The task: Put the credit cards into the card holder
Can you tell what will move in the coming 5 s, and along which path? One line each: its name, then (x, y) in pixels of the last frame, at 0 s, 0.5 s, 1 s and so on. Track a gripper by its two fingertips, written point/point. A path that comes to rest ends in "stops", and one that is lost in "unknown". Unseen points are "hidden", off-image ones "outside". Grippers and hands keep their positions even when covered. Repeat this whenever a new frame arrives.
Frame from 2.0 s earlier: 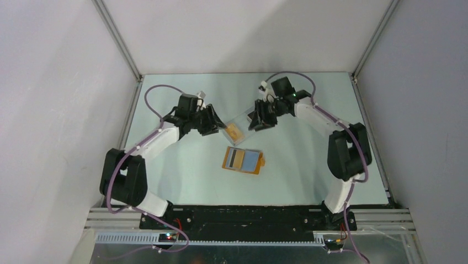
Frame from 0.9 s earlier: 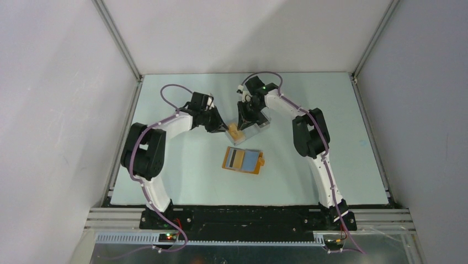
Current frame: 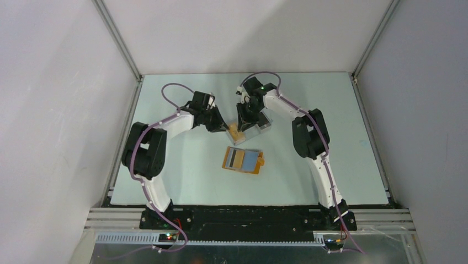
orange credit card: (235, 131) (236, 131) (236, 131) (236, 131) (238, 126) (240, 118) (243, 114) (249, 121) (249, 120) (246, 117) (233, 128)
robot's left gripper: (228, 129)/(228, 129) (228, 129)/(229, 129) (229, 129)/(229, 128) (229, 128)/(230, 128) (229, 128)/(230, 128) (223, 127)/(231, 123) (221, 112)/(228, 110) (241, 124)/(244, 123) (249, 122)/(249, 122) (248, 119)/(248, 119) (226, 127)/(226, 127)
robot's right gripper: (239, 131)/(241, 131) (238, 129)/(241, 129) (238, 129)/(239, 129) (234, 130)/(235, 130) (235, 132)/(235, 132) (238, 129)/(238, 129) (246, 119)/(246, 119) (251, 125)/(251, 125) (251, 126)/(251, 126) (249, 127)/(254, 129) (263, 155)/(274, 155)

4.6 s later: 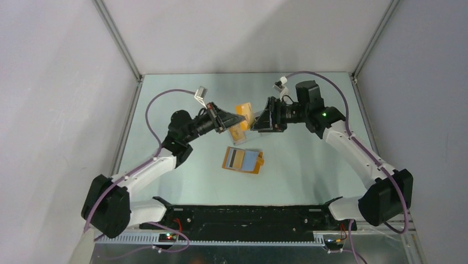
orange credit card: (245, 116) (229, 131) (216, 145) (219, 149) (223, 153) (230, 154) (236, 154) (242, 154) (248, 159) stops
orange card holder with blue pockets: (243, 160) (243, 160) (243, 160) (243, 160) (243, 161) (249, 163) (252, 164) stops
robot's left gripper: (244, 117)/(244, 117) (222, 132)/(222, 132) (215, 145)/(215, 145) (215, 148)/(215, 148) (223, 153)/(223, 153) (233, 156)/(233, 156) (235, 155)/(235, 155) (239, 152)/(239, 152) (247, 159)/(247, 159) (249, 158)/(249, 158) (251, 158)/(251, 158)
robot's right gripper: (251, 128)/(257, 130) (262, 163)/(274, 161) (253, 162)/(267, 160) (257, 160)/(267, 159) (265, 161)/(265, 161) (272, 165)/(272, 165) (268, 159)/(278, 156) (257, 159)/(257, 159) (262, 167)/(262, 167) stops

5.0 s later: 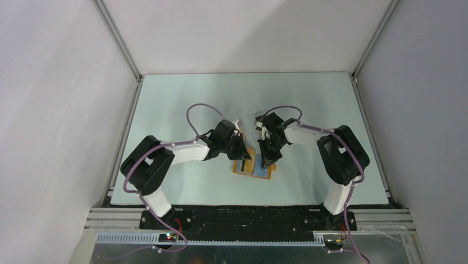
robot's right gripper: (263, 168)/(263, 168) (262, 168)/(262, 168) (262, 168)/(262, 168) (264, 162)/(265, 162) (273, 163)/(276, 163) (272, 165)/(277, 165) (274, 166)/(274, 166) (274, 168)/(274, 168) stops

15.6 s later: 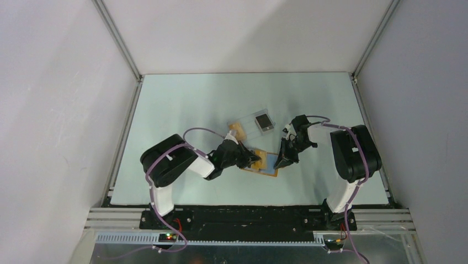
orange credit card: (257, 160) (257, 162) (260, 162) (260, 162) (261, 163) (263, 165) (263, 165) (267, 166) stops
robot's left gripper: (260, 158)/(260, 158) (259, 161)/(259, 161) (264, 161)/(264, 161) (264, 162)/(264, 162) (266, 162)/(266, 162) (264, 165)/(270, 162) (257, 163)/(267, 160) (262, 165)/(271, 163) (266, 164)/(273, 162) (255, 154)/(266, 151) (235, 168)/(244, 164)

